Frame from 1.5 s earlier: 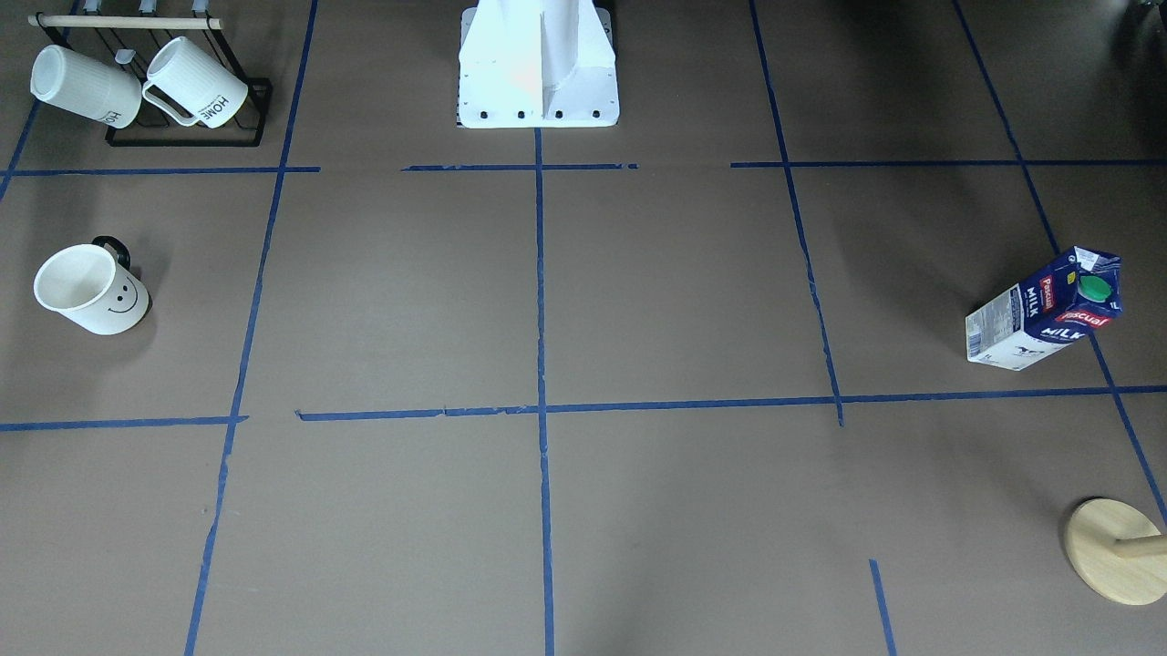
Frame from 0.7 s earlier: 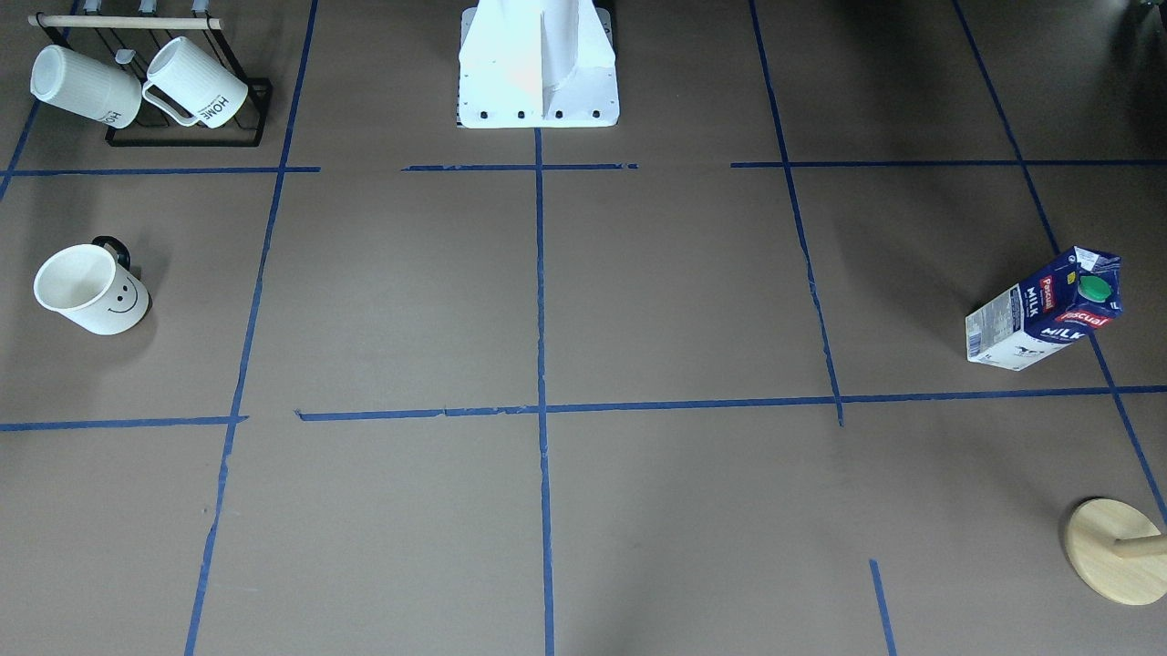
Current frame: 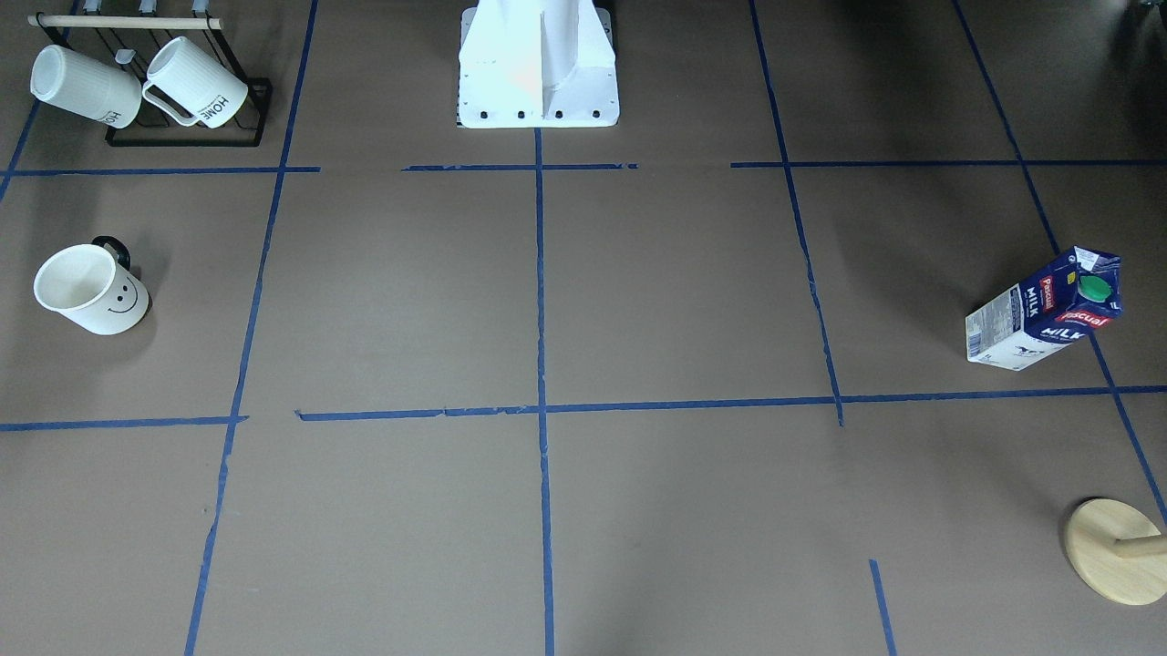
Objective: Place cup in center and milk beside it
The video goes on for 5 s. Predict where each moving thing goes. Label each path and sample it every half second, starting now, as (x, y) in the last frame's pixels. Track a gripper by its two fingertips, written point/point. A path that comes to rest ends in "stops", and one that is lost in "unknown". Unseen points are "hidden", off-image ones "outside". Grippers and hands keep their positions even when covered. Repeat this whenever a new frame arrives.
white mug with black handle: (93, 288) (93, 288) (93, 288) (127, 288) (199, 289) (270, 290) (404, 329) (505, 360) (513, 362) stops
robot's left gripper: outside outside outside outside outside outside outside outside outside outside/(1126, 247) (1109, 264)/(1039, 254)
robot's right gripper: outside outside (16, 277)/outside (83, 298)/(22, 305) (74, 301)/(58, 303) (232, 300)/(228, 301) (416, 334)/(412, 334) (482, 365)/(477, 365) (504, 362)/(480, 362) (380, 346)/(311, 348) (280, 337)/(211, 344)

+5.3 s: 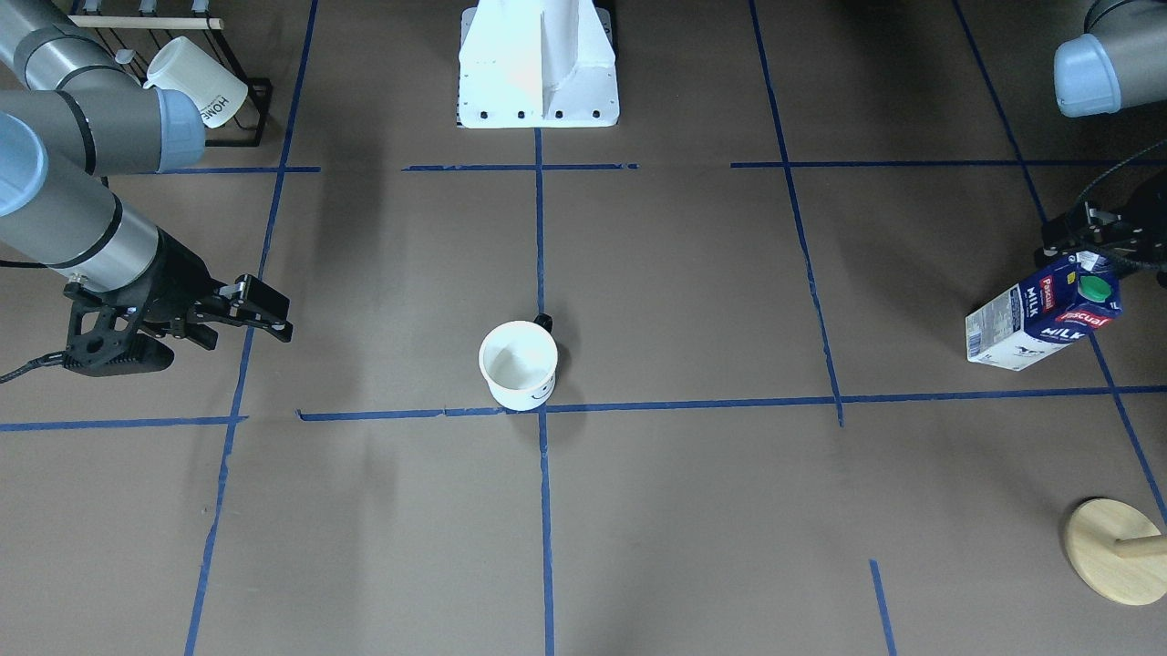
blue and white milk carton: (1043, 310) (1043, 310) (1043, 310) (1043, 310) (1037, 312) (961, 336) (802, 336) (638, 336) (591, 340) stops
robot's left gripper: (1111, 273)/(1039, 263) (1135, 294)/(1056, 284) (1136, 300)/(1059, 290) (1112, 300)/(1043, 291) (1085, 300)/(1036, 292) (1004, 318)/(973, 316) (718, 307)/(687, 309) (615, 313)/(584, 315) (606, 326)/(576, 328) (626, 320)/(558, 322) (781, 297)/(700, 289)
robot's right gripper: (288, 335)/(219, 342) (296, 335)/(227, 342) (299, 335)/(231, 342) (303, 333)/(235, 341) (304, 333)/(236, 340) (258, 320)/(189, 326) (179, 307)/(108, 312) (174, 308)/(104, 313) (176, 312)/(106, 317) (177, 313)/(106, 318) (137, 317)/(65, 325)

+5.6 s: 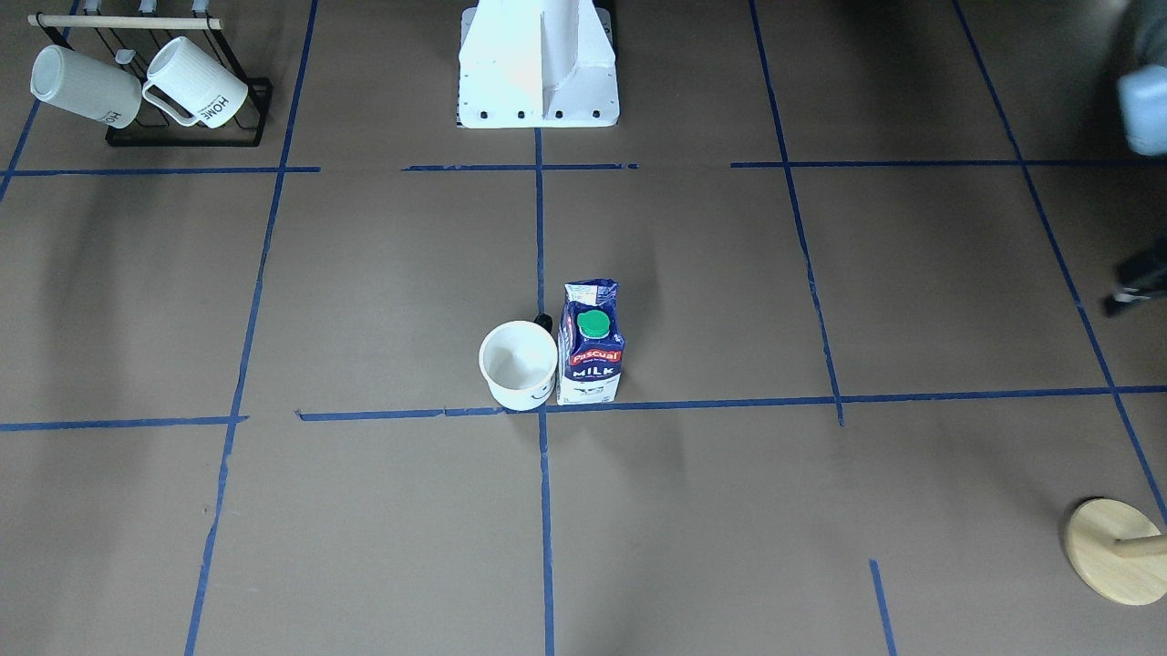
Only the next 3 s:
robot's left gripper: outside/(1100, 312) outside outside outside outside outside outside

